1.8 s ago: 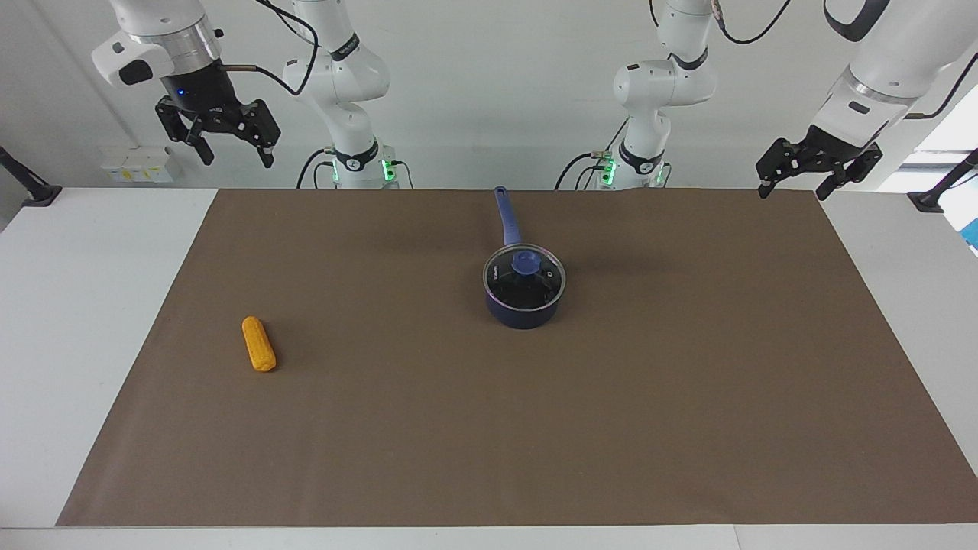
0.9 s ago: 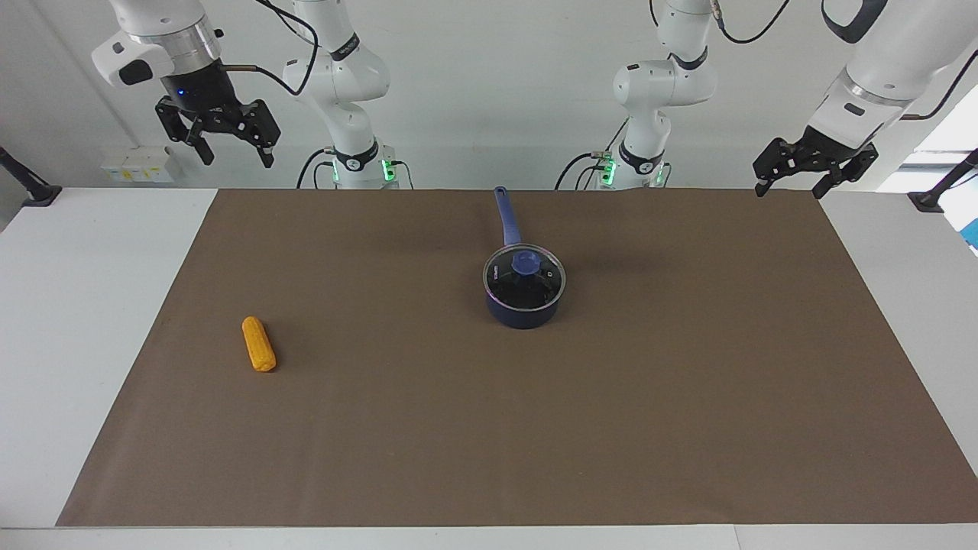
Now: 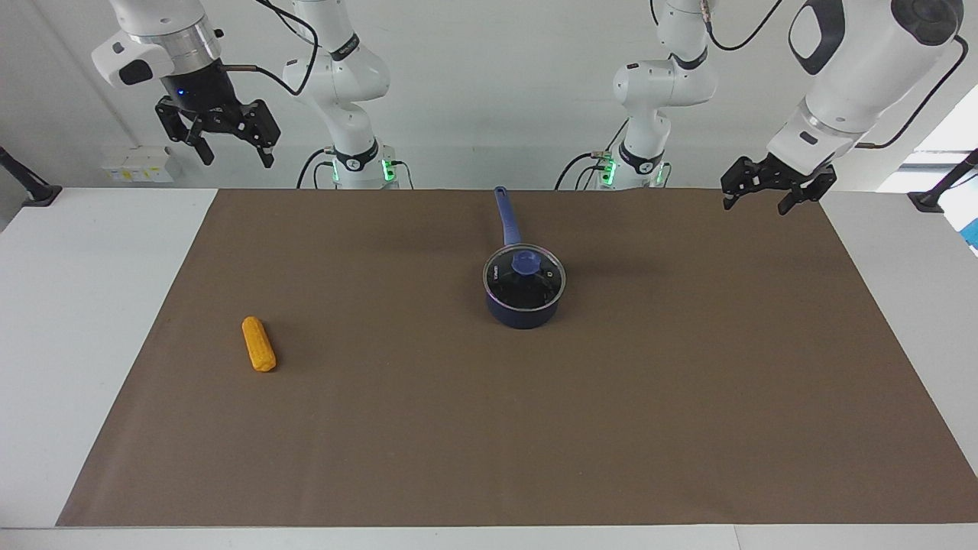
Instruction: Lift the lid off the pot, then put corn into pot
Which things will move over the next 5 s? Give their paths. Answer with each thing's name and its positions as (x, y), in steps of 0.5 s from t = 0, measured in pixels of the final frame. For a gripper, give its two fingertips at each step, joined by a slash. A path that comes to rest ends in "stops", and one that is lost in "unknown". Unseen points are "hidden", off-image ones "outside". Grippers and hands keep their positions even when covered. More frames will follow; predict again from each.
glass lid with blue knob: (524, 275) (524, 275) (524, 275) (524, 275) (524, 275) (524, 275) (524, 275) (523, 274) (534, 274) (592, 281) (639, 289)
robot's left gripper: (711, 214)/(761, 218) (659, 235)/(707, 240) (588, 254)/(634, 258) (536, 267)/(579, 269) (504, 259)/(546, 259) (504, 265)/(545, 264) (507, 270)/(543, 268) (512, 271)/(534, 270) (522, 270)/(542, 268) (595, 275)/(616, 276) (669, 289)/(692, 292)
robot's right gripper: (212, 160)/(267, 163) (212, 160)/(267, 163) (212, 160)/(267, 163) (212, 160)/(267, 163) (212, 160)/(267, 163) (212, 161)/(267, 164) (213, 242)/(266, 239) (218, 319)/(265, 302) (234, 341)/(274, 318) (241, 344)/(276, 324) (255, 345)/(271, 337)

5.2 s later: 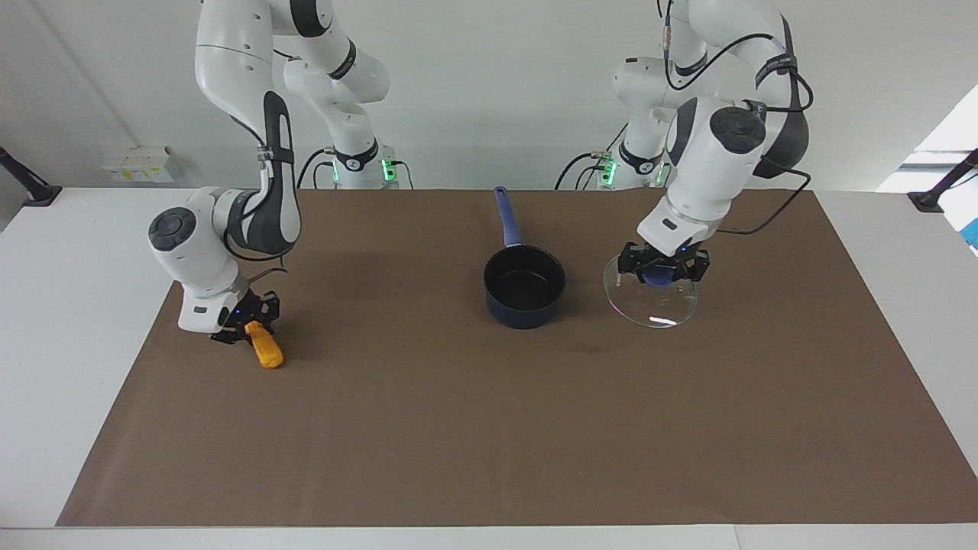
glass lid with blue knob: (651, 292) (734, 301) (719, 323) (714, 335) stops
yellow corn cob: (263, 344) (266, 318) (326, 278) (435, 259) (496, 273) (528, 281) (527, 283) stops
robot's left gripper: (688, 291)/(710, 294) (729, 294)/(751, 298) (713, 317)/(734, 321) (708, 332)/(730, 336) (711, 333)/(755, 340) (731, 326)/(778, 330) (749, 271)/(798, 272) (762, 222)/(814, 222) (751, 215)/(804, 217) (752, 209)/(805, 210) (755, 208)/(808, 209)
robot's right gripper: (249, 349)/(265, 341) (259, 312)/(277, 306) (316, 270)/(336, 267) (437, 243)/(454, 244) (493, 267)/(510, 266) (520, 275)/(535, 274) (516, 278)/(531, 277) (505, 278)/(539, 276) (454, 283)/(500, 281) (350, 274)/(402, 270) (262, 224)/(318, 220)

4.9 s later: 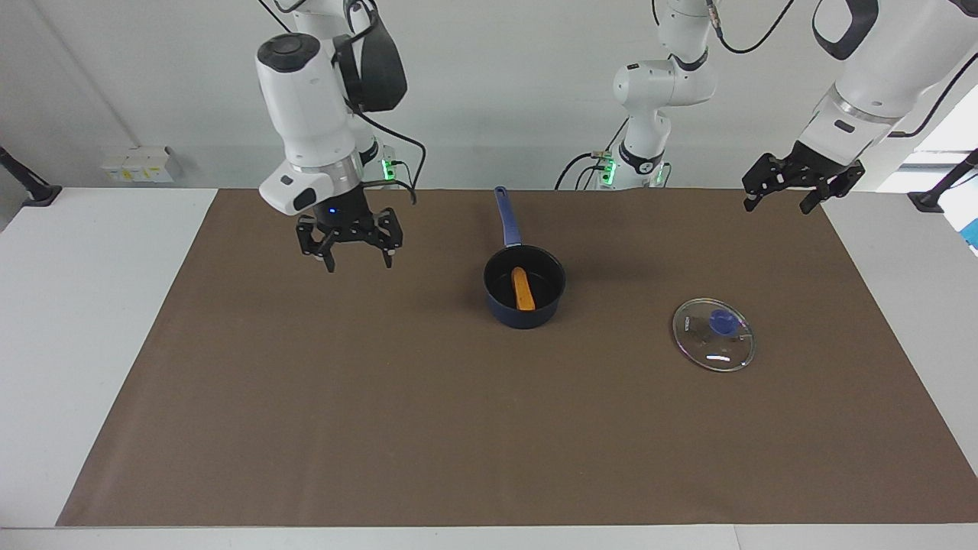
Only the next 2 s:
robot's right gripper: (272, 232)/(327, 228) (215, 185)/(272, 183) (210, 171)/(266, 170) (202, 168)/(257, 166) (198, 168)/(256, 167)

